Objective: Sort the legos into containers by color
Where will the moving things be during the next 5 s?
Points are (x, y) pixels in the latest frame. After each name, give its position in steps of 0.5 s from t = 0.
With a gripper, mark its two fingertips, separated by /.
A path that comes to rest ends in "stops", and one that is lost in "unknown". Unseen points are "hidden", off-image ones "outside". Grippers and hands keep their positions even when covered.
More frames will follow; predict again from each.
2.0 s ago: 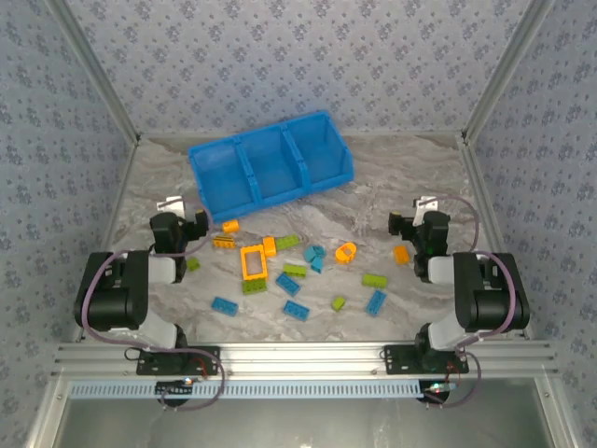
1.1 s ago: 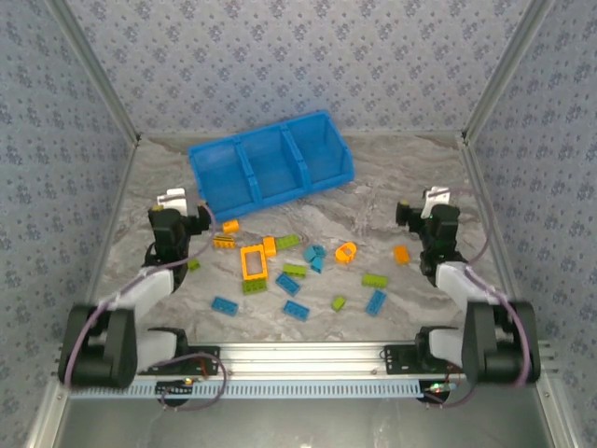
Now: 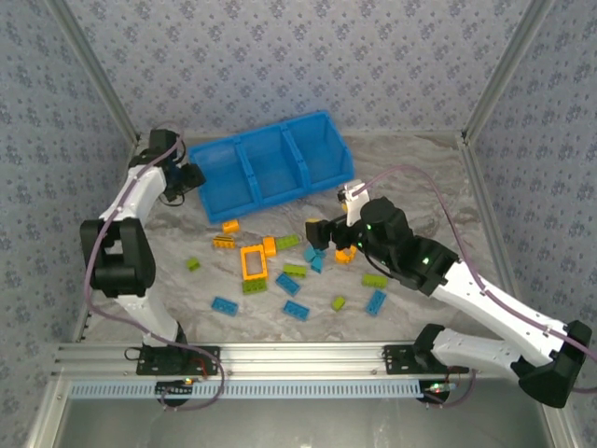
blue three-compartment bin: (271, 166) (271, 166) (282, 176) (289, 175) (295, 174) stops
orange brick with dark stripe: (224, 242) (224, 242) (224, 242) (223, 246) (222, 250) (222, 251) (222, 251) (222, 251) (222, 251) (227, 235) (237, 200)
small orange brick: (230, 226) (230, 226) (232, 231) (234, 237) (236, 244) stops
robot's left gripper: (180, 192)/(198, 182) (196, 180)/(200, 178) (205, 180)/(205, 180) (219, 188)/(220, 188) (221, 170)/(222, 170) (216, 171)/(224, 170) (191, 172)/(203, 167) (204, 248)/(216, 236) (214, 253)/(223, 242) (216, 251)/(220, 246) (235, 185)/(240, 182)
robot's right gripper: (309, 221)/(342, 207) (307, 221)/(340, 207) (309, 221)/(342, 208) (314, 220)/(348, 209) (322, 218)/(357, 209) (327, 217)/(362, 209) (331, 213)/(366, 204) (316, 233)/(345, 216) (302, 245)/(328, 225) (302, 243)/(330, 224) (306, 223)/(338, 207)

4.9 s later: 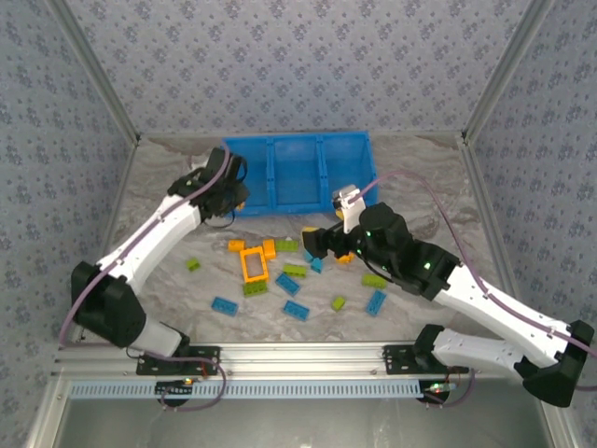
robot's left gripper: (230, 199)/(235, 195) (240, 190)/(245, 188) (239, 195)/(250, 191) (251, 177)/(267, 172) (279, 235)/(297, 237) (282, 240)/(300, 242) (282, 236)/(299, 238) (278, 233)/(296, 235) (271, 230)/(289, 232) (260, 233)/(278, 233) (241, 243)/(260, 239)
robot's right gripper: (306, 229)/(336, 213) (313, 213)/(347, 202) (333, 220)/(367, 217) (359, 252)/(395, 261) (358, 273)/(391, 283) (360, 275)/(383, 281) (360, 277)/(383, 282) (357, 239)/(379, 244) (343, 179)/(362, 184) (339, 184)/(361, 190) (339, 196)/(362, 203)

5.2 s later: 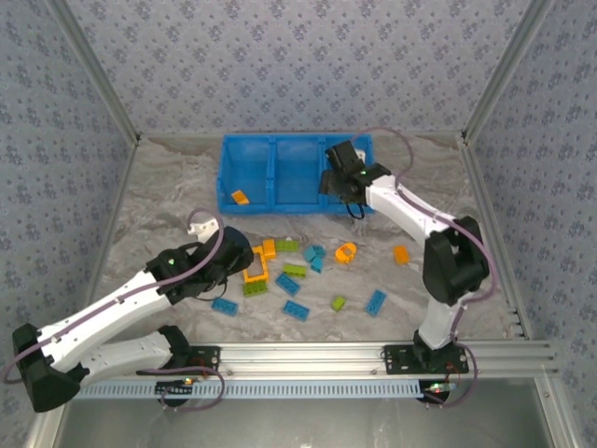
blue brick: (225, 306) (225, 306) (226, 299) (227, 287) hidden hidden (298, 193) stops
robot's left gripper: (225, 257)/(243, 249) (214, 302)/(227, 287) (218, 314)/(224, 304) (254, 236)/(260, 231) (296, 172)/(303, 170) (294, 192)/(301, 192) (291, 196)/(303, 195) (289, 179)/(303, 177) (282, 161)/(298, 158) (286, 231)/(300, 235) (273, 254)/(287, 258)
robot's right gripper: (330, 185)/(356, 190) (306, 220)/(327, 210) (301, 275)/(316, 261) (308, 239)/(329, 228) (336, 204)/(359, 202) (340, 203)/(363, 203) (343, 205)/(367, 206) (345, 207)/(369, 208) (368, 244)/(392, 252) (372, 297)/(394, 310) (369, 297)/(384, 306)

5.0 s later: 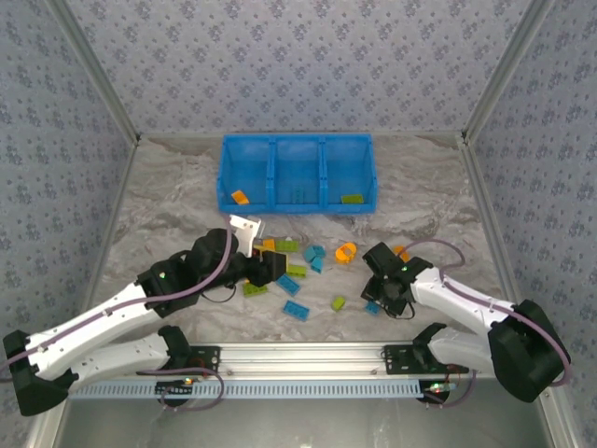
blue brick: (376, 301) (328, 231) hidden (290, 179) stops
orange window frame piece: hidden (254, 264) (254, 264) (254, 264) (254, 264) (254, 264) (255, 264) (256, 264) (256, 264) (247, 206) (248, 165)
robot's left gripper: (273, 254)/(287, 258) (258, 241)/(272, 244) (251, 235)/(267, 237) (250, 236)/(266, 237) (249, 237)/(265, 238) (227, 245)/(243, 239) (235, 263)/(247, 258) (244, 270)/(251, 267) (246, 272)/(248, 271) (237, 221)/(237, 221) (239, 160)/(239, 160)
robot's right gripper: (369, 297)/(384, 306) (326, 228)/(336, 230) (290, 175)/(299, 176) (287, 179)/(297, 180) (284, 179)/(299, 181) (288, 145)/(306, 147) (293, 212)/(310, 208) (299, 234)/(316, 230) (299, 234)/(316, 230) (297, 232)/(315, 225) (294, 217)/(314, 210)

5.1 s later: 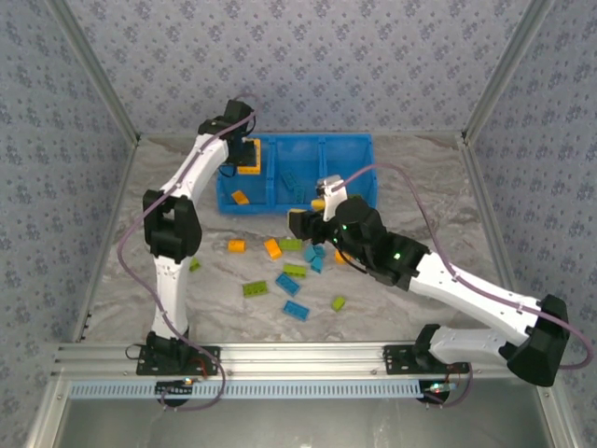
orange window frame piece: (248, 157) (256, 169) stops
small green brick: (338, 302) (338, 302) (338, 302) (338, 302) (338, 302) (338, 302) (337, 303) hidden hidden (338, 187) (338, 187)
robot's left gripper: (240, 160)/(240, 160) (246, 172)/(246, 172) (246, 175)/(248, 175) (247, 172)/(253, 172) (236, 155)/(244, 154) (261, 211)/(274, 214) (260, 248)/(272, 252) (265, 241)/(277, 244) (275, 232)/(287, 235) (275, 232)/(286, 235) (272, 236)/(284, 238)
robot's right gripper: (292, 211)/(313, 204) (277, 179)/(300, 174) (282, 187)/(305, 182) (294, 192)/(316, 188) (329, 241)/(349, 246) (335, 288)/(354, 301) (332, 298)/(342, 305) (342, 227)/(348, 231) (338, 181)/(345, 183) (336, 181)/(348, 185) (343, 155)/(358, 160)

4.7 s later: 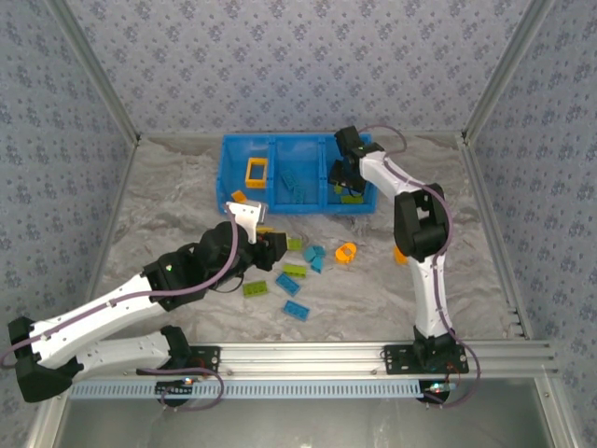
small orange brick: hidden hidden hidden hidden (236, 245) hidden hidden (236, 245) (237, 241) (244, 177) (248, 189)
robot's left gripper: (273, 232)/(284, 235) (269, 243)/(281, 244) (241, 247)/(254, 246) (237, 257)/(254, 253) (196, 270)/(215, 259) (201, 268)/(221, 256) (220, 250)/(245, 247) (227, 244)/(245, 243) (230, 237)/(244, 237) (236, 175)/(250, 173) (242, 188)/(255, 186)
robot's right gripper: (336, 180)/(351, 185) (348, 136)/(365, 140) (331, 204)/(352, 198) (312, 271)/(332, 257) (309, 270)/(330, 257) (310, 249)/(333, 237) (308, 248)/(331, 238) (306, 248)/(329, 238) (306, 244)/(329, 235) (309, 213)/(333, 208) (310, 210)/(334, 206)

